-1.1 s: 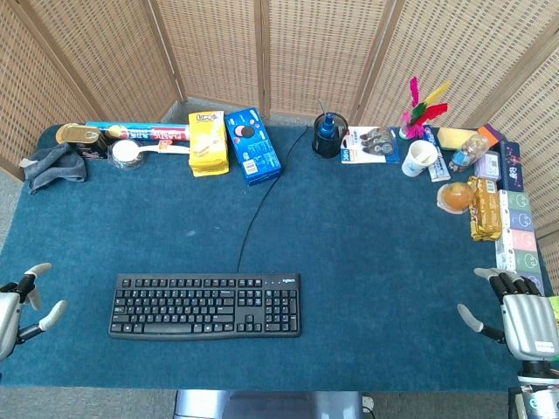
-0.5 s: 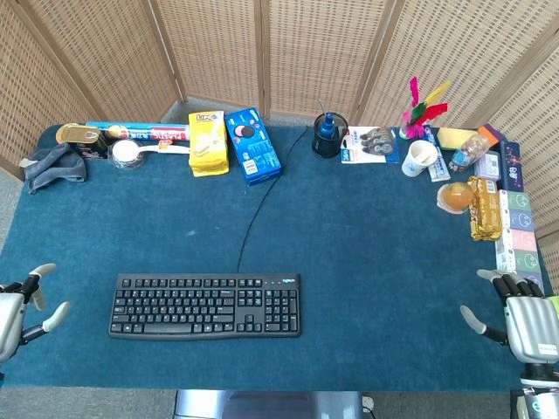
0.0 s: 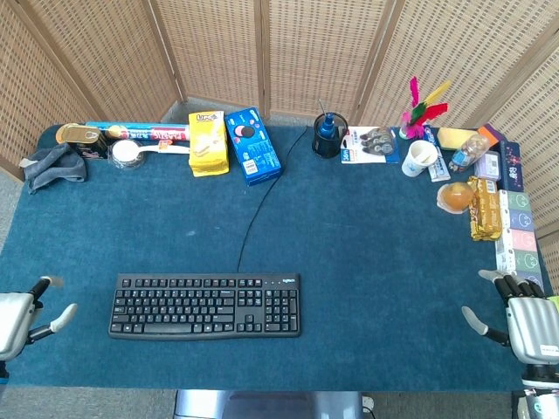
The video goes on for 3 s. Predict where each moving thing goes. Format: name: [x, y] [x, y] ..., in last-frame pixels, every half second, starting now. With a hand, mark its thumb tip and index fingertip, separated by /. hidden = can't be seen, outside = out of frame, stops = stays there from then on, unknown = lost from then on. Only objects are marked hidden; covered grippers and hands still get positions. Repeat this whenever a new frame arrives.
left hand: [75, 306]/[61, 284] [107, 314]/[92, 300] [133, 313]/[120, 302] [146, 310]/[132, 301] [147, 310]/[133, 302] [115, 301]/[102, 284] [60, 299]/[49, 279]
right hand: [464, 308]/[480, 272] [468, 310]/[484, 275] [471, 311]/[488, 277] [473, 311]/[490, 278] [475, 311]/[492, 278] [471, 307]/[488, 274] [462, 302]/[478, 268]

